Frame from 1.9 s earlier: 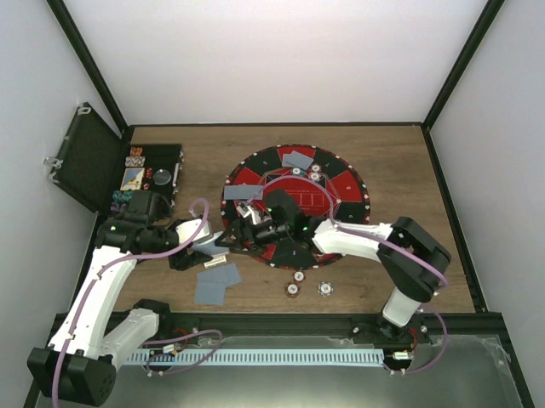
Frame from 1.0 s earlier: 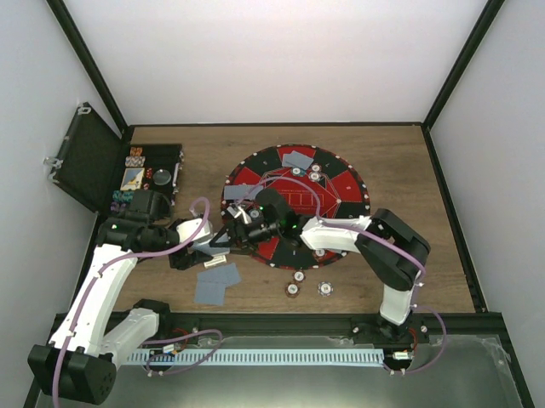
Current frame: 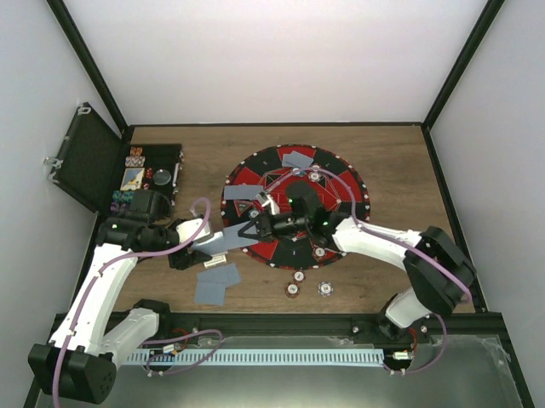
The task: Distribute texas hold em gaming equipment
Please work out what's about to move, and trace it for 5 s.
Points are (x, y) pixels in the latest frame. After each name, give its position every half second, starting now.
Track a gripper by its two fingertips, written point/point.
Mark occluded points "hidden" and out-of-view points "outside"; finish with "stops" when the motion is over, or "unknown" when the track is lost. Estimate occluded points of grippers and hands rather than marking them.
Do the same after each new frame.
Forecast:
blue-backed playing card: (240, 235) (301, 229) (328, 239) stops
blue-backed court card: (211, 244) (211, 244) (211, 244) (211, 244) (211, 244) (211, 244) (211, 244) (227, 231) (248, 213) (269, 196) (274, 195)
robot's right gripper: (240, 233)/(240, 233) (314, 223)/(314, 224) (329, 235)/(336, 242) (338, 217)/(353, 230) (257, 232)/(274, 241) (212, 246)/(227, 252) (203, 246)/(217, 253) (221, 239)/(230, 245) (233, 233)/(234, 234) (269, 204)/(269, 204) (287, 179)/(288, 179)

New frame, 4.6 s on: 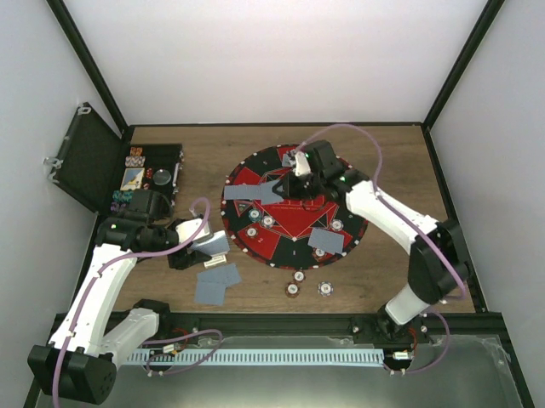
blue-backed card with black pips: (212, 244) (212, 244) (212, 244) (212, 244) (212, 244) (212, 243) (212, 243) (212, 243) (214, 243) (219, 241) (226, 238)
robot's right gripper: (274, 190)/(274, 190) (280, 181)/(281, 180) (275, 195)/(276, 192) (269, 208)/(280, 187) (269, 175)/(300, 159) (247, 202)/(266, 199) (228, 226)/(242, 229) (216, 241)/(229, 245) (207, 245)/(218, 251) (213, 241)/(221, 245) (223, 236)/(227, 238)

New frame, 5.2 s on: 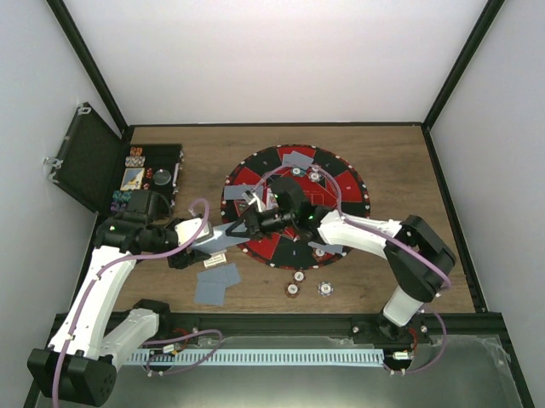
blue-backed card with black pips: (231, 235) (260, 190) hidden hidden hidden hidden (284, 199) stops
blue-backed card with black pips: (210, 243) (210, 243) (210, 243) (210, 242) (210, 241) (210, 241) (210, 241) (210, 241) (211, 241) (218, 241) (228, 238)
robot's right gripper: (228, 232)/(229, 233) (258, 195)/(258, 195) (284, 179)/(284, 179) (282, 196)/(288, 189) (273, 208)/(290, 192) (242, 186)/(271, 177) (226, 225)/(244, 227) (213, 238)/(231, 243) (205, 244)/(221, 252) (213, 241)/(224, 248) (226, 239)/(228, 241)

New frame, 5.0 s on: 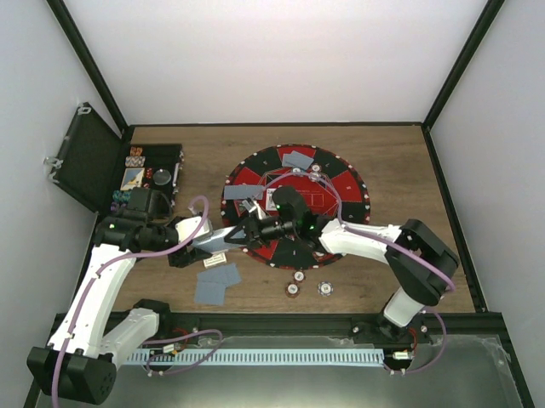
blue-backed card with black pips: (228, 238) (259, 204) (271, 182) hidden hidden hidden hidden (295, 201) stops
blue-backed playing card: (210, 241) (210, 241) (210, 241) (210, 241) (210, 241) (210, 241) (210, 241) (210, 241) (210, 241) (210, 241) (223, 236)
robot's right gripper: (226, 239)/(228, 240) (254, 216)/(255, 216) (297, 185)/(297, 185) (297, 193)/(305, 187) (284, 210)/(305, 195) (245, 200)/(273, 194) (223, 227)/(242, 228) (214, 240)/(232, 243) (203, 247)/(220, 253) (203, 244)/(218, 250) (218, 238)/(227, 243)

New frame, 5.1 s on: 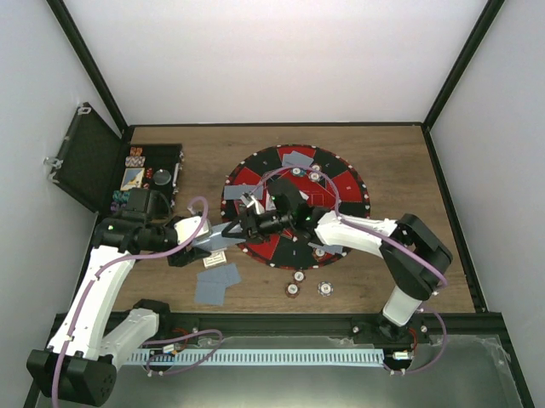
blue-backed playing card: (227, 235) (241, 224) (272, 205) (308, 199) (304, 202) stops
blue-backed playing card: (210, 241) (210, 241) (210, 241) (210, 241) (210, 241) (210, 241) (210, 241) (210, 241) (210, 241) (221, 236) (232, 231)
robot's right gripper: (223, 234)/(230, 237) (231, 230)/(233, 231) (277, 196)/(278, 196) (310, 197)/(311, 198) (311, 194)/(322, 200) (303, 182)/(324, 191) (235, 218)/(253, 222) (211, 249)/(230, 251) (200, 248)/(217, 253) (216, 239)/(227, 244) (227, 233)/(229, 234)

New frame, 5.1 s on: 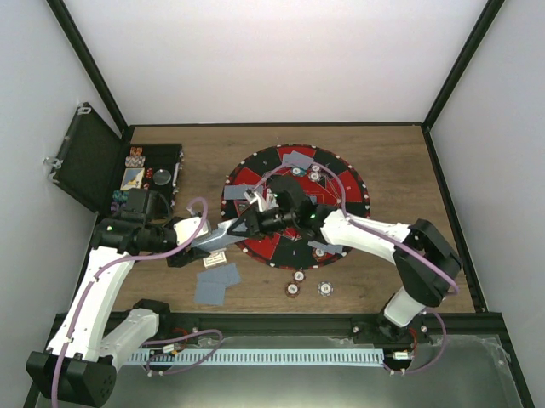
deck of blue-backed cards: (209, 242) (199, 241) (180, 249) (176, 261) (176, 265) stops
blue-backed playing card: (233, 230) (268, 230) (272, 232) (272, 233) (271, 233) stops
robot's left gripper: (205, 236)/(209, 254) (200, 238)/(205, 255) (173, 240)/(181, 254) (171, 255)/(178, 269) (167, 255)/(179, 280) (162, 238)/(176, 263) (163, 233)/(177, 259) stops
robot's right gripper: (229, 231)/(231, 232) (287, 195)/(288, 196) (311, 197)/(314, 199) (279, 226)/(294, 232) (277, 228)/(288, 233) (279, 234)/(283, 235) (284, 222)/(285, 222) (306, 203)/(313, 208) (278, 227)/(289, 231) (277, 229)/(282, 231) (276, 231)/(276, 232)

